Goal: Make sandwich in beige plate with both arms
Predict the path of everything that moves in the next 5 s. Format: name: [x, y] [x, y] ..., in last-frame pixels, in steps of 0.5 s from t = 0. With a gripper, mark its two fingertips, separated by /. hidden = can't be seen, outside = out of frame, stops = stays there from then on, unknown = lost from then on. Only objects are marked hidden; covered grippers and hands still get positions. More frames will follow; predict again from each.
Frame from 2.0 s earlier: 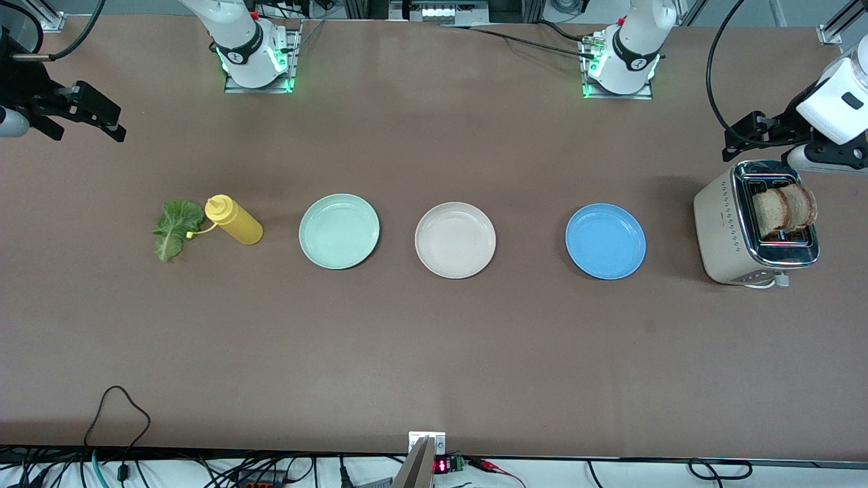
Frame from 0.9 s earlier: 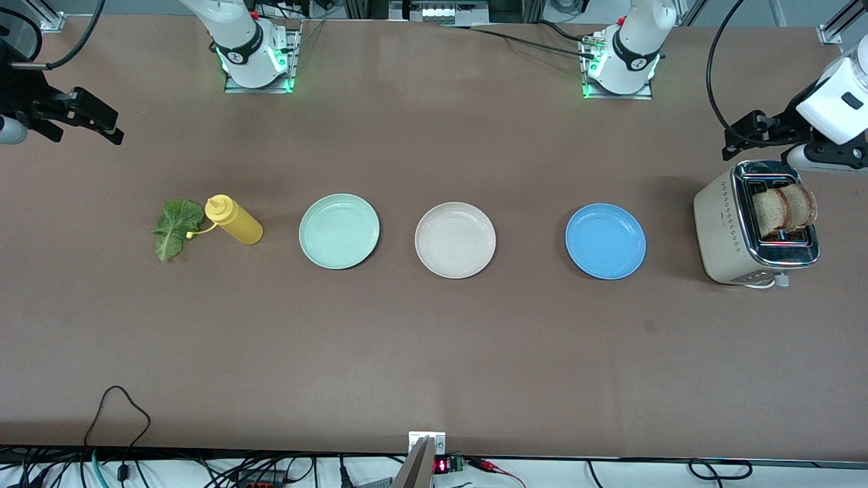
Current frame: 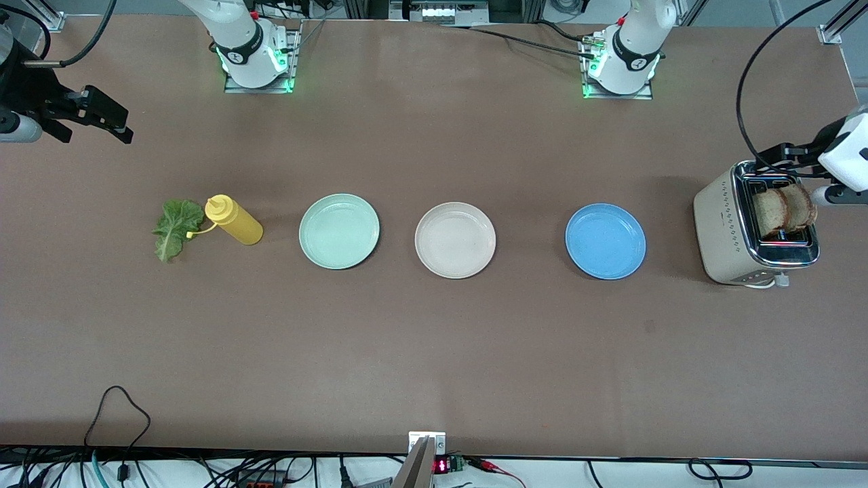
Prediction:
bread slice: [766, 216] [766, 216] [766, 216] [766, 216] [766, 216] [766, 215] [770, 202] [764, 181] [705, 184] [590, 211] [505, 235]
robot's left gripper: [758, 170]/[811, 170] [794, 181]/[849, 183] [781, 199]/[829, 204] [764, 207]/[805, 212] [765, 211]/[785, 214] [773, 213]/[777, 213] [797, 190]/[801, 191] [782, 170]/[786, 171] [723, 178]/[726, 179] [605, 209]/[608, 210] [517, 233]/[518, 234]
robot's right gripper: [71, 138]/[128, 139] [71, 138]/[128, 139] [71, 138]/[128, 139] [71, 138]/[128, 139] [71, 138]/[128, 139] [71, 138]/[127, 139] [75, 139]/[131, 140] [84, 139]/[140, 139] [99, 140]/[155, 138] [103, 144]/[159, 141] [90, 144]/[146, 143]

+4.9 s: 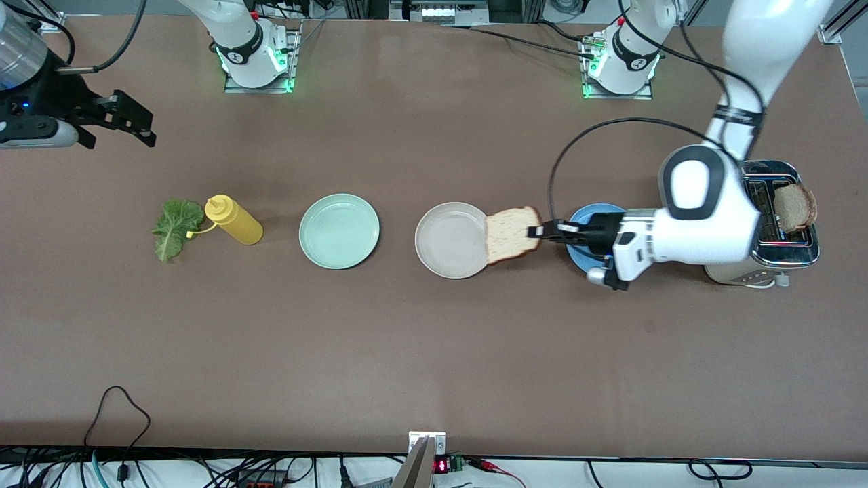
bread slice: [513, 235] [464, 237] stops
robot's left gripper: [529, 232]/[531, 233] [478, 235]/[479, 236] [470, 234]/[470, 235] [468, 231]/[469, 232] [465, 228]/[467, 230] [474, 225]/[484, 238] [501, 222]/[518, 243] [548, 219]/[574, 242] [633, 230]/[667, 255] [712, 214]/[761, 240] [757, 214]/[817, 232]
robot's right gripper: [95, 144]/[151, 142] [84, 144]/[140, 144] [88, 144]/[143, 144] [90, 142]/[146, 139] [67, 131]/[120, 111] [52, 144]/[94, 110] [74, 193]/[94, 152] [133, 223]/[141, 181] [182, 236]/[189, 198] [207, 241]/[215, 205] [231, 244]/[238, 209]

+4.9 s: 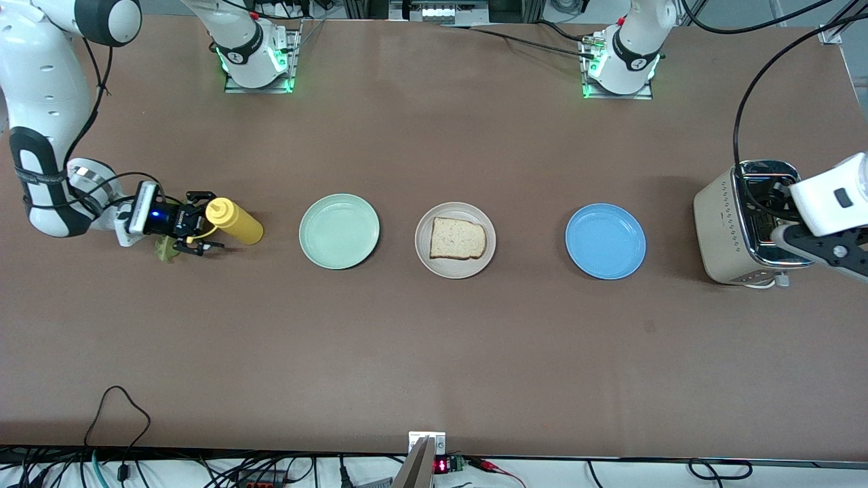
yellow mustard bottle: [235, 220] [236, 221] [236, 223] [232, 238] [252, 258] [288, 263] [324, 267] [356, 258] [385, 243] [407, 236] [414, 236]
robot's left gripper: [751, 211]/[809, 235] [751, 218]/[811, 227] [754, 191]/[812, 196] [745, 182]/[801, 187] [740, 173]/[796, 179] stops
robot's right gripper: [223, 244]/[231, 209] [242, 243]/[249, 209] [250, 237]/[254, 215] [250, 249]/[253, 232] [264, 272]/[268, 256] [300, 281]/[305, 264] [328, 281]/[332, 266] [355, 274]/[358, 259] [379, 262]/[380, 248] [400, 256]/[397, 243] [408, 254]/[404, 242]

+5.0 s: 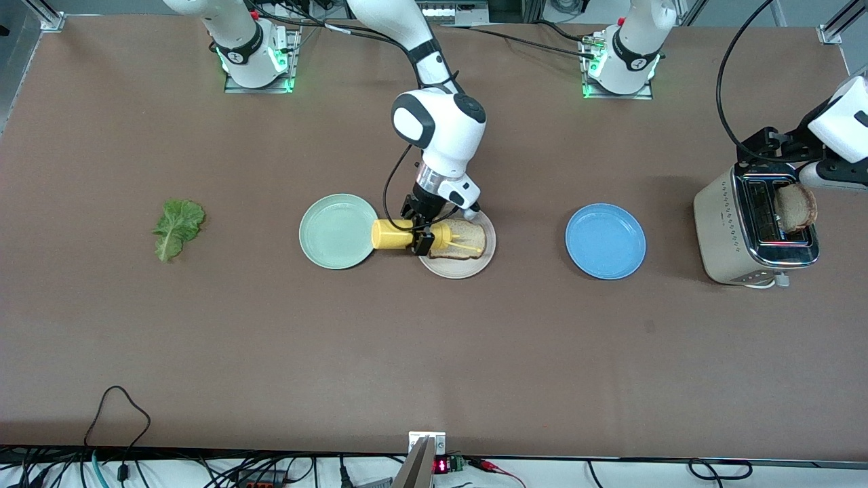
yellow mustard bottle: [414, 236] [415, 235] [409, 241] [355, 255] [304, 267] [264, 268] [241, 250] [238, 234] [249, 230] stops
robot's right gripper: [408, 254]/[403, 242] [409, 254]/[405, 242] [403, 260]/[400, 247] [363, 271]/[365, 255] [299, 285]/[305, 266] [268, 285]/[273, 265] [255, 267]/[257, 247] [252, 240]/[254, 223] [272, 238]/[275, 222] [269, 241]/[274, 218] [264, 244]/[270, 216]

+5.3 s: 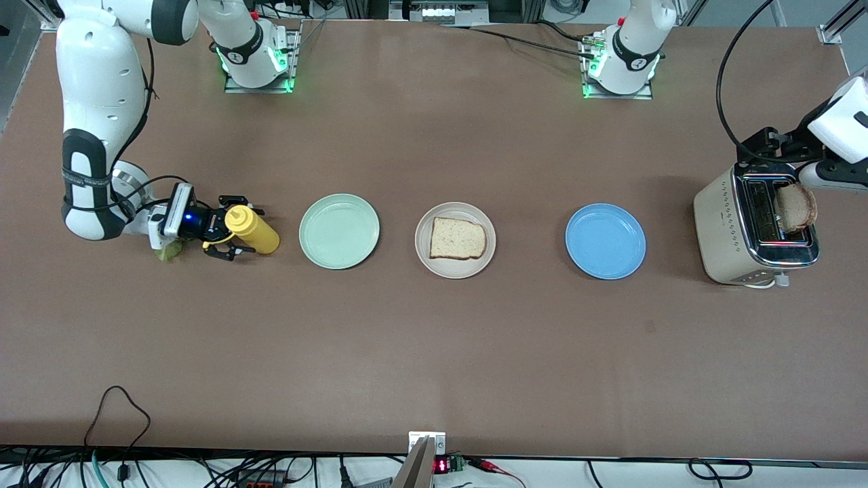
green lettuce leaf: [178, 228] [178, 228] [178, 228] [178, 228] [178, 228] [178, 228] [178, 228] [178, 228] [178, 228] [172, 232] [163, 239]
robot's right gripper: [254, 249]/[262, 214] [236, 241]/[243, 206] [192, 239]/[198, 203] [145, 234]/[156, 197] [113, 226]/[134, 196] [93, 237]/[124, 215] [108, 234]/[148, 227] [118, 252]/[155, 249] [142, 254]/[176, 253] [149, 248]/[174, 248] [162, 250]/[164, 250]

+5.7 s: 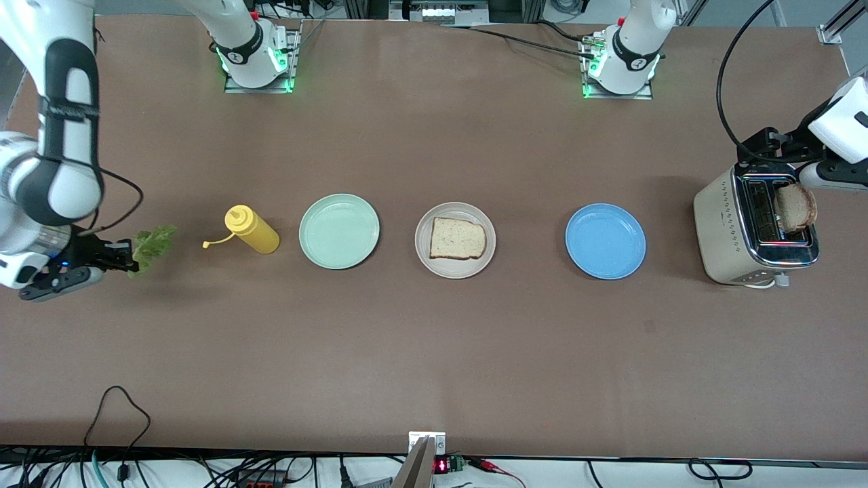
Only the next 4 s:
green lettuce leaf: [151, 248] [201, 242] [252, 236] [304, 234] [356, 240] [407, 246] [438, 244] [447, 243] [453, 247]
robot's right gripper: [131, 268]/[133, 267] [119, 267]/[121, 265] [214, 249]/[216, 247] [324, 242]/[326, 240] [408, 245]/[409, 243] [445, 246]/[446, 244] [466, 242]/[466, 240] [475, 252]/[476, 249] [466, 262]/[479, 236]

